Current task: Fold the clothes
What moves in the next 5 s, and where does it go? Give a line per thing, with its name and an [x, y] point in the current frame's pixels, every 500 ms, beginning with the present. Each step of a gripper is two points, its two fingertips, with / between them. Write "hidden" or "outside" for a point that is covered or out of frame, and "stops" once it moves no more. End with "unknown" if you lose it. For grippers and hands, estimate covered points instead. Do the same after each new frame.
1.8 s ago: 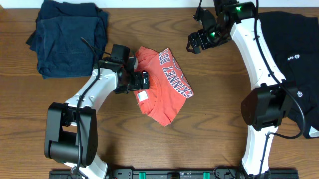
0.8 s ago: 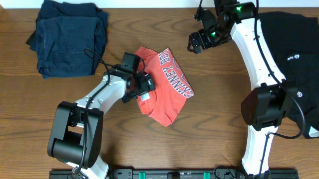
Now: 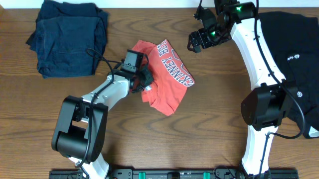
red T-shirt with white lettering: [163, 76] [134, 52] [127, 26] [61, 21] [64, 23] [68, 25] [69, 31] [69, 34] stops
robot's left gripper: [148, 79]/[150, 79] [125, 47]/[126, 46] [116, 20]/[117, 19] [51, 16]/[52, 15] [52, 14]/[52, 13] [67, 28]/[67, 27] [72, 69]/[85, 52] [49, 70]/[67, 56] [38, 52]/[64, 43] [49, 26]/[75, 27] [40, 43]/[63, 37]
robot's right gripper: [189, 47]/[208, 41] [193, 42]/[212, 37] [195, 40]/[214, 35] [195, 41]/[214, 35] [195, 39]/[214, 35] [195, 39]/[214, 34] [195, 39]/[215, 34] [195, 39]/[215, 34] [195, 37]/[215, 32] [195, 39]/[215, 34] [195, 41]/[215, 36]

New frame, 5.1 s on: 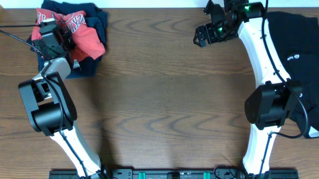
robot's left gripper: [40, 43]/[63, 37] [44, 19]/[69, 14] [47, 31]/[70, 26] [40, 18]/[65, 13] [56, 20]/[86, 17] [61, 27]/[91, 25] stops
robot's right gripper: [195, 41]/[215, 36] [195, 42]/[215, 37] [195, 44]/[214, 39] [197, 40]/[218, 34] [230, 18]/[263, 8] [233, 29]/[268, 17] [233, 39]/[267, 29] [232, 62]/[264, 51] [224, 94]/[253, 85] [222, 103]/[249, 96] [224, 103]/[251, 96]

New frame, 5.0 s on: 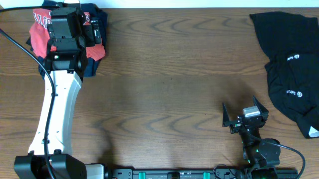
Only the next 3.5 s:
robot's left gripper: [61, 27]/[91, 25] [61, 27]/[91, 25] [64, 30]/[93, 28] [82, 60]/[109, 60] [89, 93]/[114, 92] [90, 99]/[115, 99] [87, 101]/[113, 100] [87, 101]/[113, 100]

